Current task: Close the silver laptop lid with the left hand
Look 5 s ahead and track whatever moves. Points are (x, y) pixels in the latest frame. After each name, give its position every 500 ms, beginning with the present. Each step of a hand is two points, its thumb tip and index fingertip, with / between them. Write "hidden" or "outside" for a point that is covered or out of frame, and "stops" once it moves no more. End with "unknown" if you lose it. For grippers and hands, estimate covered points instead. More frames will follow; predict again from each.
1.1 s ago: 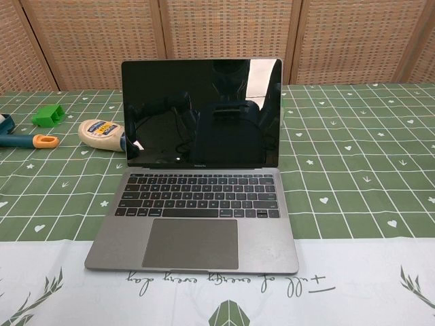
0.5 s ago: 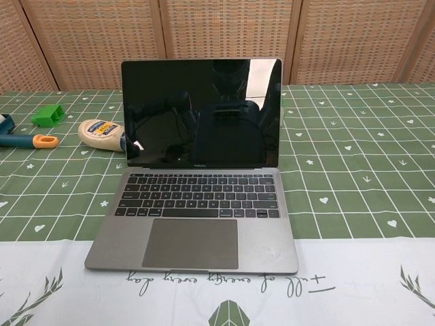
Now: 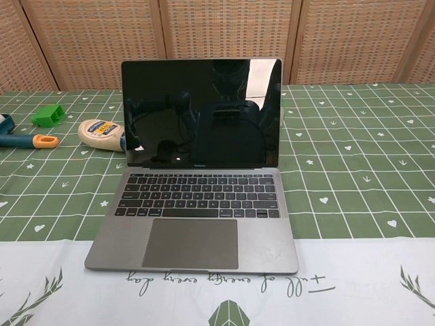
silver laptop: (198, 168) (198, 168) (198, 168) (198, 168) (198, 168) (199, 167) (200, 170) (198, 182) (196, 204) (195, 222) (195, 223)
black five-fingered robot hand: outside (69, 30)/(116, 16) (133, 16)/(172, 16) (176, 25)/(204, 41) (181, 43)/(199, 63) (186, 40)/(200, 66) (191, 37)/(203, 69) (191, 55)/(203, 92) (181, 99)/(194, 139) (172, 154)/(184, 190) (173, 187)/(183, 222)

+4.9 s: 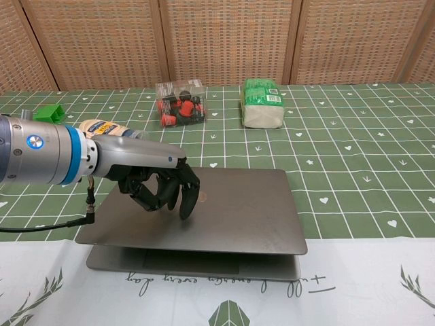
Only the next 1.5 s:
black five-fingered robot hand: (174, 183)/(184, 218) (170, 200)/(179, 234) (165, 204)/(178, 226) (155, 196)/(196, 157)

